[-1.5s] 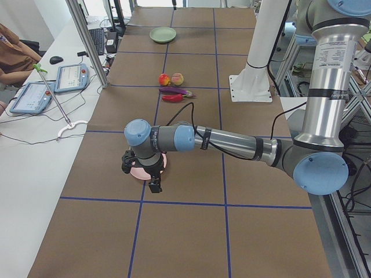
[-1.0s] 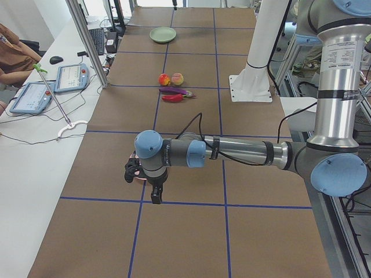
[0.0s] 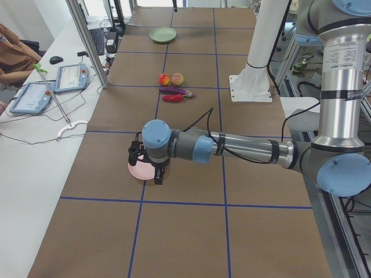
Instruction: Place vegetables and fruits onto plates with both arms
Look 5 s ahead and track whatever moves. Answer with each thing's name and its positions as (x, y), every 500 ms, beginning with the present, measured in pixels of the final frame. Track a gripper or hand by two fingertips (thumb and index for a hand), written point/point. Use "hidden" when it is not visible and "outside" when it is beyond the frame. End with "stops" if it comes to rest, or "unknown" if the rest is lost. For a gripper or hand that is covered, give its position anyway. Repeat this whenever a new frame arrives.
red chili pepper: (173, 98) (173, 98) (173, 98) (173, 98) (173, 98) (173, 98) (173, 98) (169, 101) (149, 121) (131, 141) (133, 150)
robot's left gripper: (160, 177)/(163, 157) (161, 143)/(162, 126) (165, 116)/(165, 102) (169, 101)/(168, 90) (173, 102)/(172, 92) (174, 103)/(174, 94) (175, 103)/(175, 96) (171, 98)/(171, 95) (152, 113)/(152, 109) (132, 147)/(132, 142) (131, 163)/(131, 158)
robot's right gripper: (177, 14)/(178, 10) (178, 19)/(178, 16) (178, 21)/(178, 17) (179, 22)/(178, 18) (179, 23)/(178, 19) (179, 23)/(178, 20) (179, 24)/(178, 21) (179, 24)/(178, 21) (174, 27)/(172, 23) (171, 36)/(170, 33) (170, 51)/(170, 48)

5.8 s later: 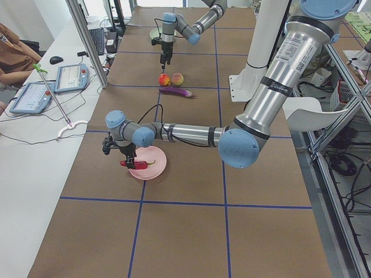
red-orange pomegranate: (165, 80) (165, 80) (165, 80) (164, 79) (160, 75) (156, 72) (153, 59) (150, 37) (155, 32) (163, 30) (170, 28)
robot's left gripper: (135, 167)/(135, 159) (135, 168)/(136, 154) (134, 167)/(136, 152) (135, 166)/(136, 152) (135, 166)/(136, 151) (140, 147)/(140, 134) (162, 116)/(160, 104) (175, 98)/(174, 87) (180, 92)/(180, 81) (182, 93)/(183, 83) (180, 94)/(184, 85)
robot's right gripper: (164, 70)/(169, 66) (162, 74)/(169, 71) (162, 77)/(169, 74) (160, 80)/(167, 77) (161, 82)/(168, 79) (157, 79)/(164, 77) (146, 60)/(152, 58) (146, 39)/(151, 37) (158, 32)/(160, 29) (167, 31)/(168, 27) (171, 31)/(171, 27)

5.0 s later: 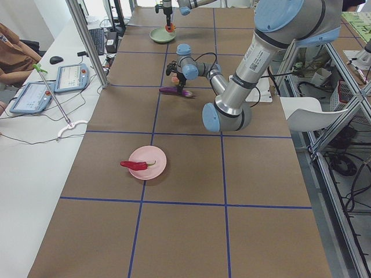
purple eggplant: (176, 92) (177, 90) (176, 90) (170, 102) (164, 115) (157, 127) (156, 143) (153, 151) (152, 154) stops
robot's left gripper: (180, 94)/(184, 85) (178, 92)/(181, 86) (177, 92)/(179, 88) (176, 91)/(177, 88) (164, 97)/(166, 94) (159, 126)/(159, 122) (158, 147)/(157, 143) (155, 153)/(155, 149) (153, 157)/(154, 150) (151, 156)/(152, 144) (151, 155)/(151, 144)
robot's right gripper: (171, 31)/(171, 27) (169, 29)/(170, 24) (169, 28)/(169, 24) (167, 27)/(167, 22) (166, 33)/(169, 29) (170, 42)/(174, 38) (173, 46)/(177, 42) (173, 47)/(177, 43) (175, 50)/(179, 45) (180, 60)/(185, 56) (181, 68)/(188, 65)

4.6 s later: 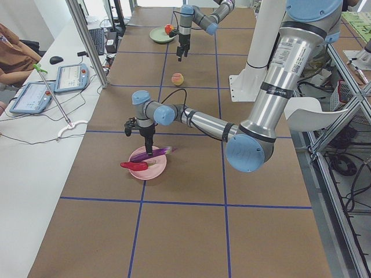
yellow-pink peach: (177, 79) (177, 79) (177, 79) (177, 79) (177, 79) (177, 78) (176, 77) (171, 68) (162, 50) (158, 38) (160, 32)
robot's left gripper: (151, 156)/(152, 144) (151, 155)/(151, 143) (151, 153)/(151, 142) (151, 152)/(151, 140) (151, 152)/(151, 140) (151, 152)/(151, 140) (152, 151)/(151, 140) (151, 151)/(151, 139) (152, 150)/(151, 139) (152, 148)/(152, 137) (152, 147)/(152, 136)
robot's right gripper: (181, 62)/(186, 58) (180, 69)/(187, 66) (175, 74)/(183, 73) (175, 77)/(183, 76) (174, 79)/(183, 78) (175, 79)/(183, 78) (175, 80)/(183, 79) (165, 69)/(173, 69) (156, 51)/(163, 50) (157, 38)/(161, 35) (161, 33)/(163, 29)

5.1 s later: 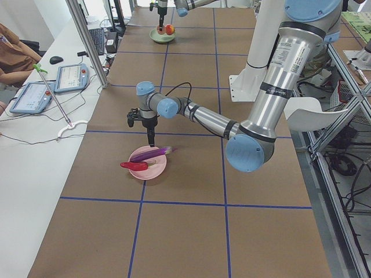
person's hand: outside outside outside outside outside outside outside (38, 54)/(41, 59) (38, 59)/(41, 63) (39, 63)/(40, 68) (36, 66)/(38, 70)
robot's left gripper: (152, 147)/(152, 135) (152, 145)/(152, 134) (153, 144)/(153, 132) (160, 140)/(161, 128) (157, 146)/(160, 131) (157, 170)/(162, 152) (164, 186)/(166, 165) (162, 185)/(165, 164) (162, 186)/(164, 166) (162, 187)/(164, 167) (165, 194)/(166, 174)
robot's right gripper: (162, 32)/(163, 28) (163, 34)/(163, 29) (162, 32)/(162, 27) (161, 23)/(162, 20) (163, 17)/(163, 14) (169, 10)/(169, 7) (178, 8)/(178, 4) (182, 8)/(182, 4) (185, 9)/(185, 5) stops

